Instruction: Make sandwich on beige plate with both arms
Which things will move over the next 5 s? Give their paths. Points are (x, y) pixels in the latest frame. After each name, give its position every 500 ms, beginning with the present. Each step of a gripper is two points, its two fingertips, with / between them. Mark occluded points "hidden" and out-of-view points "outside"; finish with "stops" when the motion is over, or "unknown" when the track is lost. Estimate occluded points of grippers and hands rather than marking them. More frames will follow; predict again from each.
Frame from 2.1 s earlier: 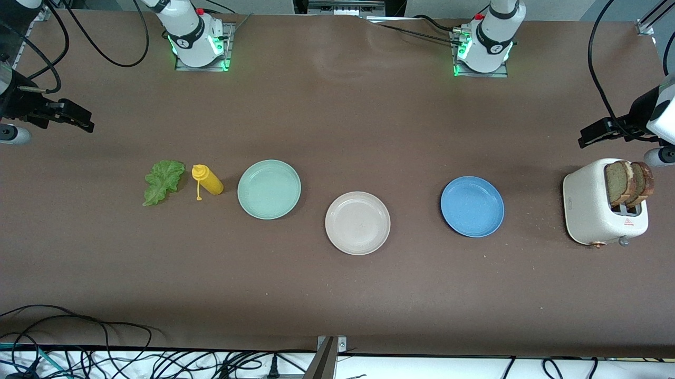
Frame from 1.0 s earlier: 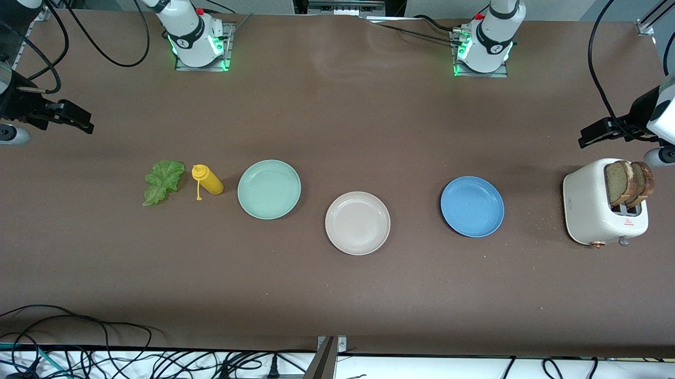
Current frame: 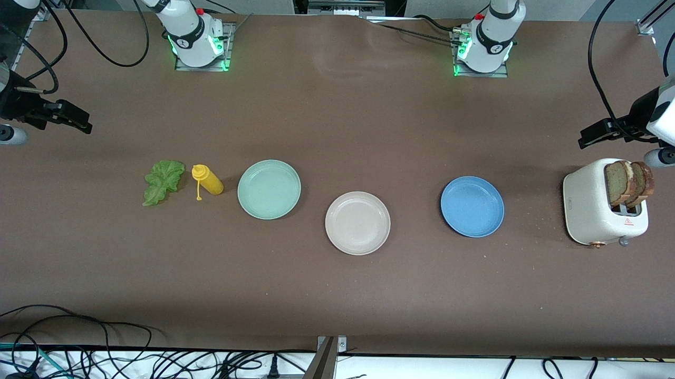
robot's left gripper: (581, 144)/(622, 138) (581, 144)/(622, 138) (581, 144)/(622, 138) (582, 144)/(623, 138) (582, 144)/(623, 138) (582, 144)/(623, 138) (582, 144)/(623, 138) (582, 144)/(623, 138) (583, 151)/(622, 144) (575, 163)/(611, 155) (586, 175)/(623, 168)
robot's right gripper: (46, 126)/(88, 130) (49, 119)/(91, 123) (53, 113)/(95, 117) (55, 113)/(96, 116) (51, 112)/(92, 116) stops

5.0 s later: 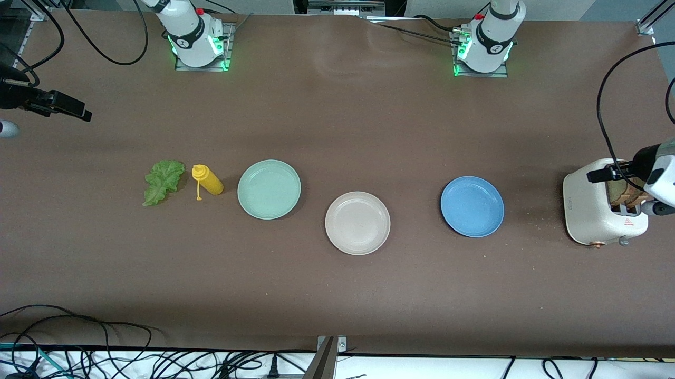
light bread slice: (617, 184) (617, 184) (617, 184) (617, 184) (619, 185) (624, 188) (594, 194) (520, 199) (454, 203) (403, 208) (385, 213)
robot's left gripper: (589, 177)/(626, 169) (609, 183)/(647, 179) (605, 185)/(641, 182) (600, 183)/(631, 180) (620, 177)/(626, 177) (634, 176)/(639, 176) (605, 180)/(608, 180) (528, 187)/(530, 187) (466, 191)/(468, 192) (415, 198)/(416, 197) (397, 205)/(398, 204)

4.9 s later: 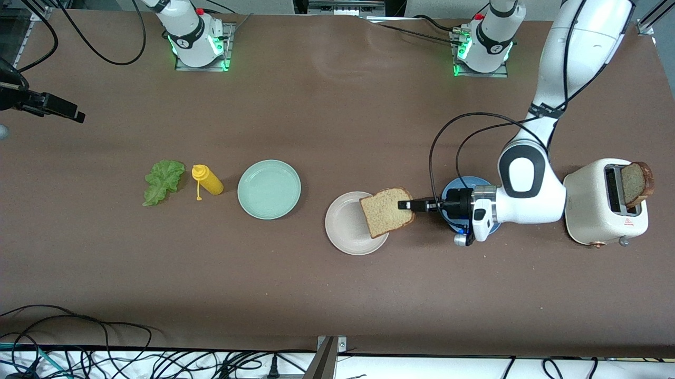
light bread slice: (387, 213) (367, 216) (360, 217) (357, 218) (354, 218) (358, 221) stops
green lettuce leaf: (162, 181) (162, 181) (162, 181) (162, 181) (162, 181) (162, 181) (159, 180) (151, 179) (148, 179) (198, 193) (247, 206)
robot's left gripper: (398, 204)/(400, 204) (373, 208)/(375, 208) (367, 210)/(369, 210) (361, 207)/(363, 207) (360, 208)/(367, 209) (372, 213)/(387, 216) (417, 219)/(433, 225) (474, 219)/(497, 228) (545, 202)/(575, 209) (563, 197)/(595, 203) (570, 197)/(601, 202)
robot's right gripper: (45, 113)/(82, 119) (45, 113)/(81, 119) (44, 122)/(80, 128) (62, 144)/(98, 149) (117, 168)/(146, 174) (138, 171)/(165, 176) (141, 178)/(163, 182) (150, 181)/(154, 182) (137, 178)/(139, 179) (151, 180)/(153, 180) (240, 203)/(241, 204)

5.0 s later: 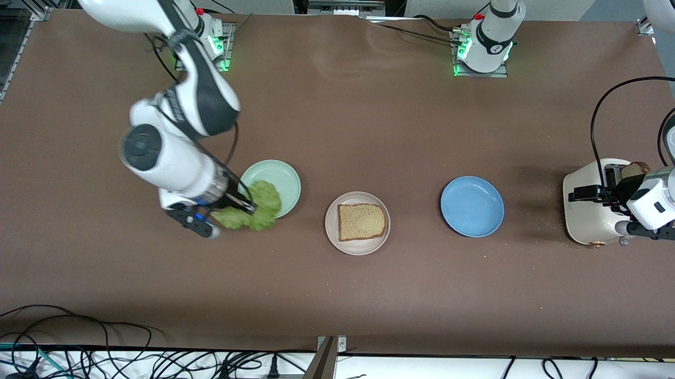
green lettuce leaf: (251, 207) (299, 212) (346, 217) (349, 213) (346, 209) stops
robot's left gripper: (571, 197)/(602, 202) (575, 197)/(608, 201) (576, 197)/(608, 201) (576, 197)/(608, 201) (576, 197)/(608, 201) (576, 197)/(609, 201) (579, 196)/(611, 201) stops
robot's right gripper: (247, 207)/(249, 208) (315, 238)/(316, 239) (349, 220)/(350, 221) (346, 213)/(358, 223) (318, 196)/(342, 212) (264, 192)/(295, 203) (184, 184)/(219, 184) (124, 159)/(155, 146) (125, 163)/(141, 140) (157, 184)/(166, 157) (176, 189)/(184, 162)

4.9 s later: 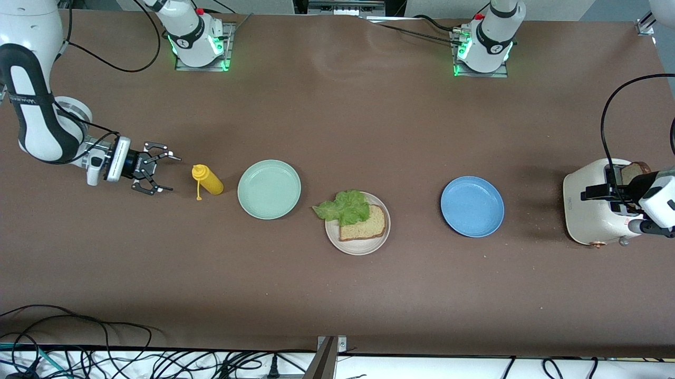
yellow mustard bottle: (208, 180) (208, 180) (208, 180) (206, 181) (202, 187) (223, 201) (267, 199) (278, 198) (289, 197) (289, 197) (263, 199)
robot's right gripper: (173, 188)/(181, 161) (203, 192)/(210, 165) (217, 191)/(222, 171) (220, 185)/(221, 181) (219, 189)/(219, 187) (236, 205)/(237, 202) (266, 205)/(268, 202) (285, 216)/(286, 213) (295, 212)/(295, 210) (292, 209)/(292, 207) (265, 211)/(266, 208)

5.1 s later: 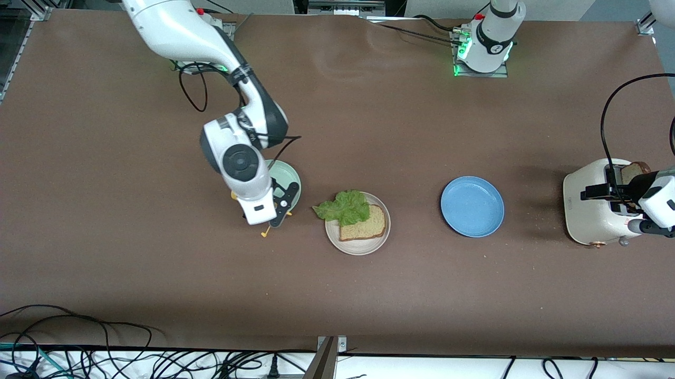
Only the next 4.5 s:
dark-crusted bread slice: (635, 184) (635, 184) (635, 184) (635, 184) (635, 184) (635, 184) (635, 184) (636, 184) (640, 186) (652, 189)
yellow mustard bottle: (256, 199) (243, 203) (211, 190) (202, 181) (205, 179) stops
robot's left gripper: (582, 196)/(615, 200) (582, 196)/(615, 199) (582, 196)/(615, 199) (604, 190)/(642, 193) (640, 177)/outside (640, 176)/outside (635, 179)/(666, 182) (641, 179)/(649, 180) (644, 179)/(648, 180) (669, 179)/(673, 179)
robot's right gripper: (261, 207)/(263, 205) (247, 204)/(248, 202) (225, 194)/(225, 191) (217, 183)/(217, 181) (221, 180)/(221, 177) (225, 181)/(225, 176) (210, 193)/(213, 168) (172, 187)/(175, 159) (148, 176)/(155, 150) (130, 164)/(149, 151)

